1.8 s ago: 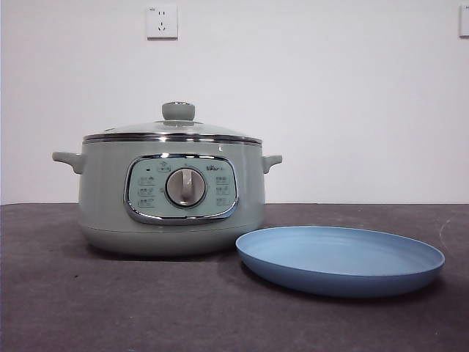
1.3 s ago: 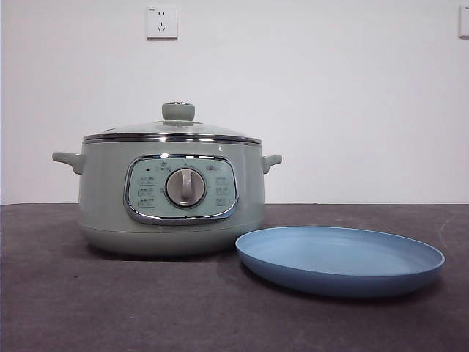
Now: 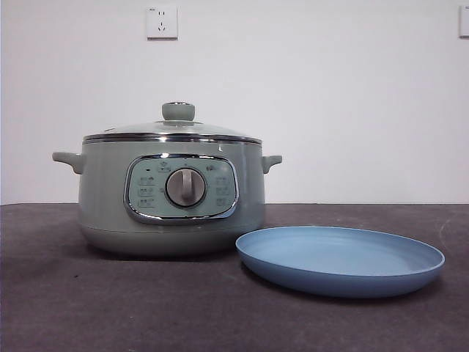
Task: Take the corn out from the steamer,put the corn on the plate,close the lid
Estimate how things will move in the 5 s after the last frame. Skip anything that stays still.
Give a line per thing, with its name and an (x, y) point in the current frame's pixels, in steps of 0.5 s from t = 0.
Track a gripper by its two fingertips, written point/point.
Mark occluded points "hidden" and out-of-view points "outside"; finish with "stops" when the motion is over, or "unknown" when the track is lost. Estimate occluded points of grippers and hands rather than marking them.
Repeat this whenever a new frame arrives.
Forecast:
glass steamer lid: (173, 128) (173, 128) (173, 128) (173, 128) (173, 128) (173, 128) (173, 128) (173, 128) (174, 99) (148, 21) hidden
left gripper: outside outside outside outside (146, 70)/(191, 52) (153, 102)/(198, 90) (159, 120)/(204, 114) (167, 122)/(202, 120) (171, 86)/(199, 85) outside outside

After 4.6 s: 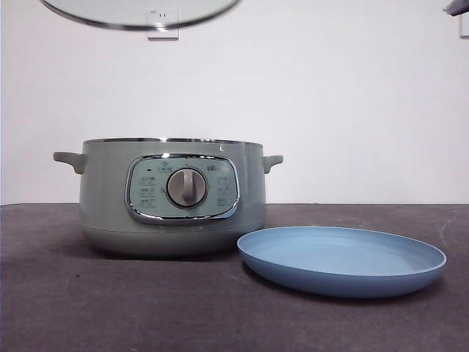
yellow corn cob: hidden hidden hidden hidden hidden hidden hidden hidden hidden (213, 68) (303, 13)
right gripper: (444, 10)/(451, 15) (439, 13)/(446, 19) (416, 3)/(423, 27) (309, 8)/(354, 56) (205, 46)/(263, 81) (151, 115)/(212, 128) (146, 170)/(202, 172) (152, 189)/(191, 189) (161, 180)/(185, 178) (184, 76)/(214, 71) outside

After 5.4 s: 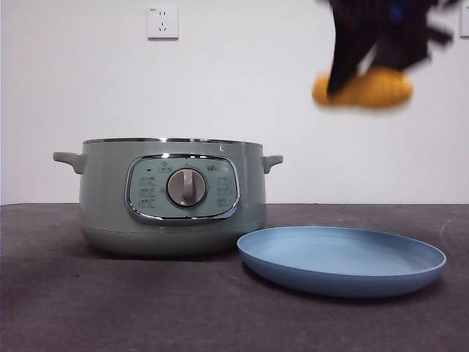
glass steamer lid: hidden hidden hidden hidden hidden hidden (114, 25) (153, 74) (165, 107) (163, 118) (160, 125)
yellow corn cob: (363, 89) (352, 195) (347, 239) (348, 247) stops
left gripper: outside outside outside outside outside outside outside (147, 57)/(179, 52) (161, 93)/(190, 89) (160, 104)/(189, 102) (161, 115)/(190, 114)
right gripper: (331, 96)/(366, 87) (320, 195)/(353, 186) (315, 237)/(348, 229) (317, 246)/(349, 239) (318, 179)/(368, 186) (332, 92)/(402, 116) (390, 7)/(462, 48) outside outside outside outside

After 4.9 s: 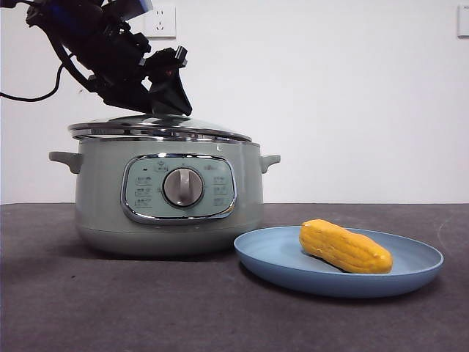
glass steamer lid: (160, 125) (163, 124) (167, 124) (171, 128) stops
left gripper: (161, 115)/(190, 114) (163, 114)/(192, 112) (167, 114)/(195, 112) (170, 119)/(198, 118) (168, 120)/(198, 119) (165, 121)/(202, 120) (160, 116)/(206, 113) (141, 83)/(187, 72) (116, 48)/(163, 31) outside outside

